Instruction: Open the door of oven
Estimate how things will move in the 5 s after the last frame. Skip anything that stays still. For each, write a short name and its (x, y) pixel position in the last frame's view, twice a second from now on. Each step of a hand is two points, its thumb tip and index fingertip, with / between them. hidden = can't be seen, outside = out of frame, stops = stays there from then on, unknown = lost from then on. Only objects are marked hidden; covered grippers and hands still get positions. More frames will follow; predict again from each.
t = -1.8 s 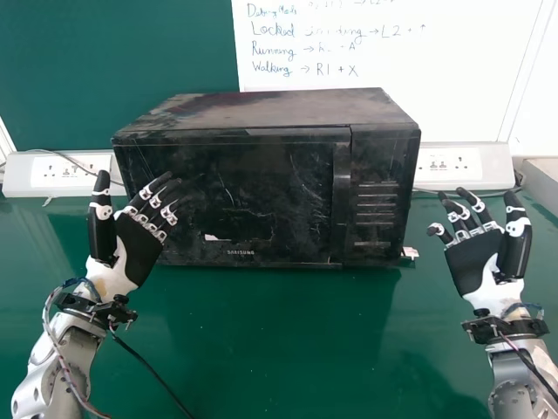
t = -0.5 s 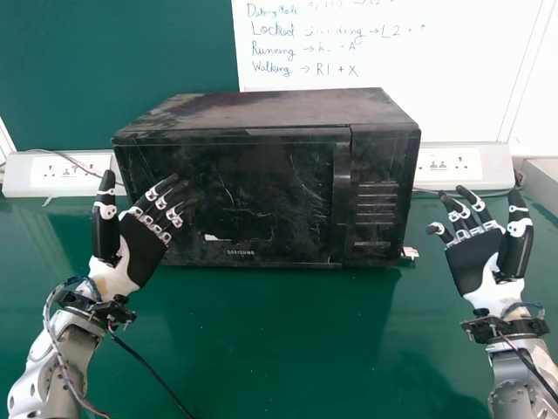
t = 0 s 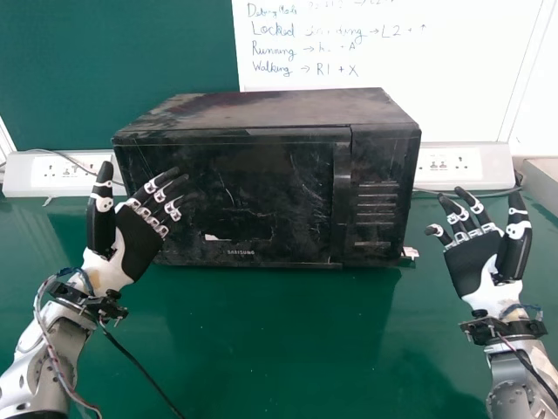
left robot hand: (107, 162)/(178, 169) (122, 150)/(193, 163) (138, 143)/(208, 156) (152, 137)/(223, 150) (162, 132)/(232, 143) (178, 125)/(244, 143) (206, 130)/(265, 155) (237, 136)/(285, 165) (264, 141)/(301, 172) (285, 140)/(313, 173) (297, 139)/(322, 173)
right robot hand: (514, 192)/(457, 188) (518, 192)/(456, 186) (523, 193)/(457, 184) (526, 193)/(458, 183) (525, 193)/(455, 182) (523, 193)/(456, 180) (520, 192)/(455, 179) (518, 190)/(455, 178) (517, 189)/(455, 175) (512, 188)/(453, 175) (510, 187)/(453, 173)

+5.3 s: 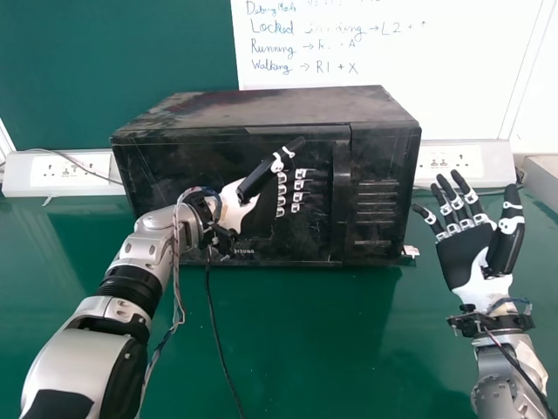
black microwave oven door: (235, 198) (235, 198) (235, 198) (236, 199) (238, 200) (239, 201) (239, 203) (239, 204) (238, 206) (233, 210) (228, 214)
left robot hand: (303, 140)/(328, 175) (316, 141)/(336, 177) (328, 139)/(346, 175) (341, 138)/(356, 178) (349, 139)/(362, 180) (350, 141)/(364, 182) (351, 143)/(367, 185) (352, 145)/(370, 190) (353, 148)/(374, 195) (341, 153)/(367, 205) (326, 159)/(356, 215)

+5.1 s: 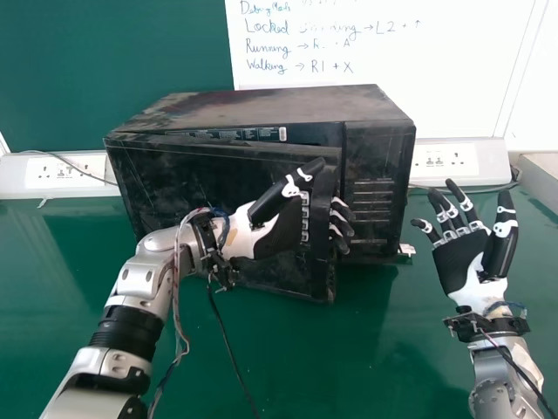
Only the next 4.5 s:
black microwave oven door: (227, 215) (221, 222) (217, 230) (212, 236) (208, 241) (203, 244) (198, 248) (196, 254) (195, 261) (189, 266)
left robot hand: (323, 161)/(354, 217) (298, 172)/(336, 231) (272, 188)/(318, 248) (251, 202)/(303, 261) (233, 208)/(289, 268) (215, 211)/(275, 270) (192, 215)/(256, 274) (171, 222)/(237, 287) (148, 227)/(214, 305) (123, 229)/(186, 317)
right robot hand: (504, 190)/(448, 181) (504, 191)/(449, 181) (503, 191)/(450, 180) (502, 191)/(449, 180) (505, 191)/(451, 181) (508, 192)/(452, 183) (510, 192)/(454, 184) (519, 191)/(456, 185) (527, 190)/(456, 184) (528, 189)/(457, 182)

